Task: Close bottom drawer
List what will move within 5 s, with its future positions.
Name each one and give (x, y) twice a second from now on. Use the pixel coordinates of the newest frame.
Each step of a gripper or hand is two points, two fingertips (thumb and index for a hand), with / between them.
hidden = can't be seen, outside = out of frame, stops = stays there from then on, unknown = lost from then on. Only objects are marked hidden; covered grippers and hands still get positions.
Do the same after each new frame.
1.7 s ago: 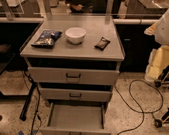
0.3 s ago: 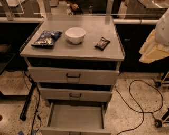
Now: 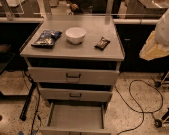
robot gripper: (141, 57)/(140, 54) (136, 71)/(136, 68) (132, 83)/(132, 81) (129, 95)/(128, 93) (125, 107)/(125, 104) (120, 120)/(119, 118) (116, 129)/(116, 126) (115, 131)/(115, 128) outside outside outside
human hand on the left: (77, 6)/(78, 8) (79, 5)/(80, 7) (79, 6)/(80, 8) (78, 6)/(78, 9) (77, 7)/(77, 9) (75, 8)/(75, 11) (73, 11)/(72, 13) (74, 12)/(72, 14) stops

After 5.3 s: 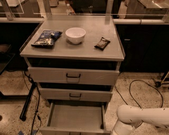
human hand on the left: (75, 13)/(73, 14) (75, 13)/(73, 14) (75, 13)/(73, 14) (75, 13)/(73, 14) (75, 13)/(73, 15) (75, 14)/(72, 15) (75, 14)/(73, 15) (78, 14)/(76, 15) (81, 14)/(79, 15) stops

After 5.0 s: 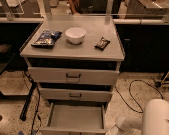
robot gripper: outside (98, 134)/(99, 133) (97, 134)/(98, 133) (97, 133)/(98, 131) (97, 132)/(97, 131) (97, 130)/(98, 128) (97, 127)/(97, 125) (99, 129)/(99, 127) (102, 131)/(102, 129) stops
human hand on the left: (80, 14)/(78, 15) (79, 14)/(77, 15) (79, 14)/(77, 15) (78, 14)/(76, 15) (77, 14)/(75, 15) (69, 6)/(67, 8) (64, 2)/(63, 4) (60, 2)/(59, 4) (56, 1)/(55, 4) (56, 1)/(55, 4) (55, 2)/(54, 5)

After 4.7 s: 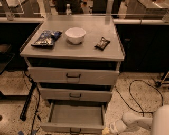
grey drawer with black handle: (76, 116) (76, 115) (76, 115) (76, 113) (76, 112) (77, 111) (77, 110) (77, 108) (77, 105) (77, 103) (77, 103)
robot gripper: (102, 133)/(102, 132) (101, 131)/(101, 129) (100, 129)/(100, 127) (100, 127)/(100, 125) (100, 125)/(100, 123) (100, 123)/(100, 122) (99, 124)/(99, 122) (100, 120)/(100, 118) (100, 116)/(100, 114) (101, 112)/(101, 110) (101, 110)/(101, 108)
human hand on the left: (56, 1)/(55, 4) (55, 3)/(53, 5) (53, 4)/(52, 6) outside outside outside (58, 2)/(56, 5) (76, 8)/(75, 10) (81, 8)/(81, 11) (81, 6)/(80, 9) (83, 6)/(82, 8)
human hand on the right: (82, 5)/(82, 7) (80, 5)/(81, 8) (79, 6)/(80, 8) (78, 6)/(80, 9) (79, 6)/(80, 9) (82, 6)/(82, 8) (88, 6)/(88, 7) outside outside outside (91, 4)/(90, 5)

